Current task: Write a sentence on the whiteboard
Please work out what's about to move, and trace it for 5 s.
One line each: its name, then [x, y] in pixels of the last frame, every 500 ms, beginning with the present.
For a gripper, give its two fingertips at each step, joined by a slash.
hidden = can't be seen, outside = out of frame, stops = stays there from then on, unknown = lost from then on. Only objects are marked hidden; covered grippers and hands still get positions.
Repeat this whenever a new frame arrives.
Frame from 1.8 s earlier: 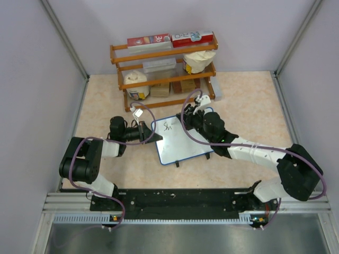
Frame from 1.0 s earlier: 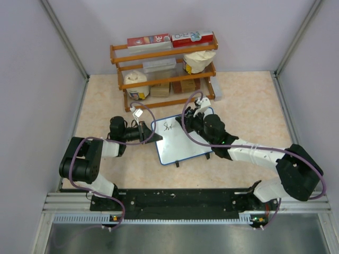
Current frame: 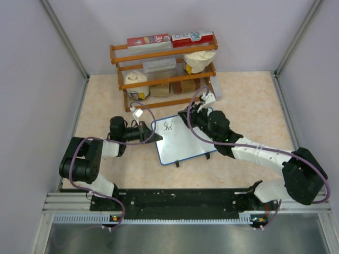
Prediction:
robot's right gripper: [180, 111]/[180, 111] [178, 110]/[178, 110] [178, 112]/[179, 111] [182, 109]/[182, 109] [182, 109]/[183, 109] [182, 112]/[183, 112] [183, 116]/[183, 115] stops

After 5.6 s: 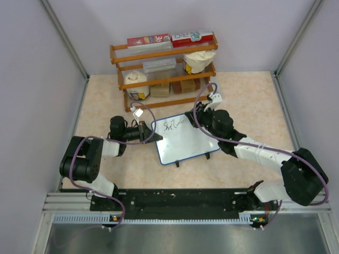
white marker pen: [187, 115] [186, 113] [185, 115] [186, 118] [188, 118] [191, 117] [191, 117] [191, 118] [192, 118] [196, 114] [198, 114]
robot's right gripper: [187, 112]/[187, 112] [185, 110]/[186, 110] [184, 112]/[185, 112] [186, 116]/[186, 116] [188, 116]/[188, 116] [191, 113]/[191, 112] [190, 114]/[191, 114] [190, 116]/[190, 116] [191, 115]/[192, 115] [197, 110]/[198, 110] [198, 111]/[198, 110]

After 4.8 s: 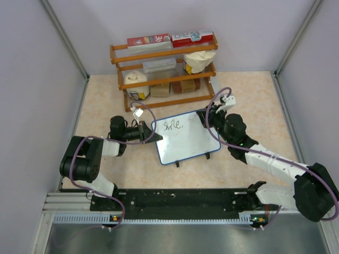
robot's right gripper: [198, 110]/[199, 110] [197, 112]/[197, 112] [196, 111]/[197, 111] [197, 110]/[197, 110] [195, 111]/[195, 110] [193, 112]/[194, 112] [193, 113]/[194, 113] [194, 114]/[195, 114] [194, 115]/[194, 115] [193, 115]/[194, 115] [198, 112]/[199, 112]

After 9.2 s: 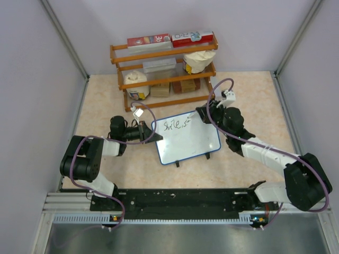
white marker pen: [198, 110] [199, 113] [200, 116] [201, 117] [202, 115] [203, 113] [204, 112] [203, 112] [201, 113] stops
robot's right gripper: [198, 108]/[199, 108] [198, 111]/[199, 111] [199, 114]/[200, 114] [200, 115]/[201, 115] [201, 113]/[202, 113] [204, 111]/[205, 111] [204, 109]/[204, 109] [203, 109]/[204, 109] [202, 110]/[202, 110] [202, 113]/[202, 113] [203, 113]/[203, 113]

